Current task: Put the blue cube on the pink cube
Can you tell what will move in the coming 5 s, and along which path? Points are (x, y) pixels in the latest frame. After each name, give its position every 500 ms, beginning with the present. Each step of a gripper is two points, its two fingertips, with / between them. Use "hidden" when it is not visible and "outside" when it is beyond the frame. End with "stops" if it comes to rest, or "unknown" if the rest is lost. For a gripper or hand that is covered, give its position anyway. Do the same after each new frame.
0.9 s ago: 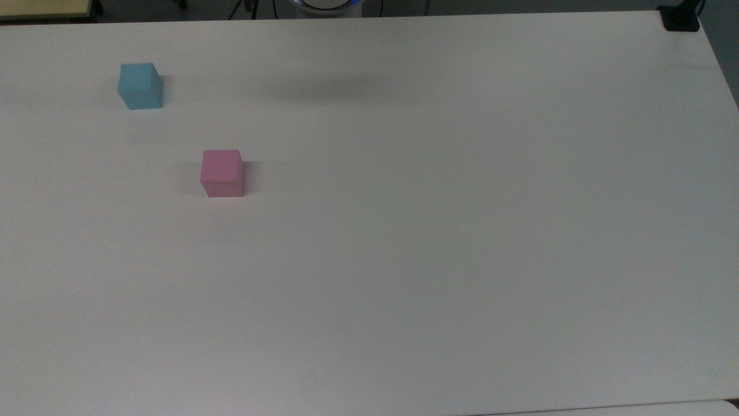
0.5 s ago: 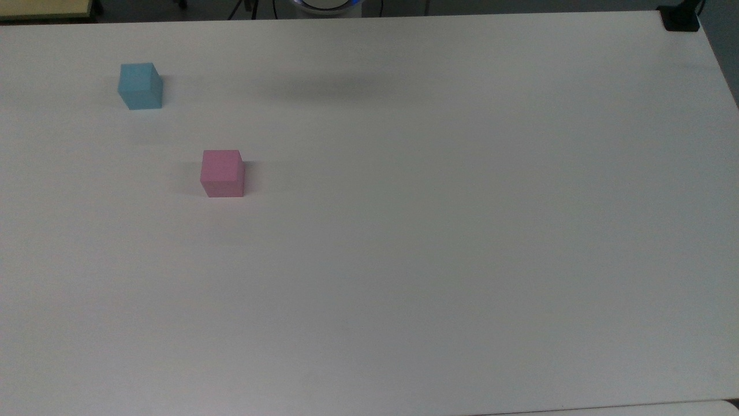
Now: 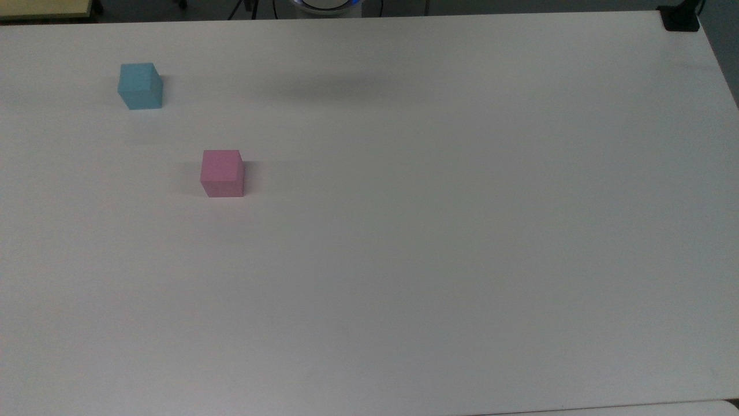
blue cube: (141, 86) (141, 86) (141, 86) (141, 86) (141, 86) (141, 86) (142, 87) (144, 89) (174, 118) (207, 147) (214, 153)
black robot gripper: outside outside outside (98, 62)/(155, 55) (95, 69)/(150, 63) (103, 80)/(155, 77) (118, 84)/(159, 85) (122, 85)/(160, 89) (152, 112)/(192, 119) (186, 142)/(224, 150) (184, 150)/(239, 153)

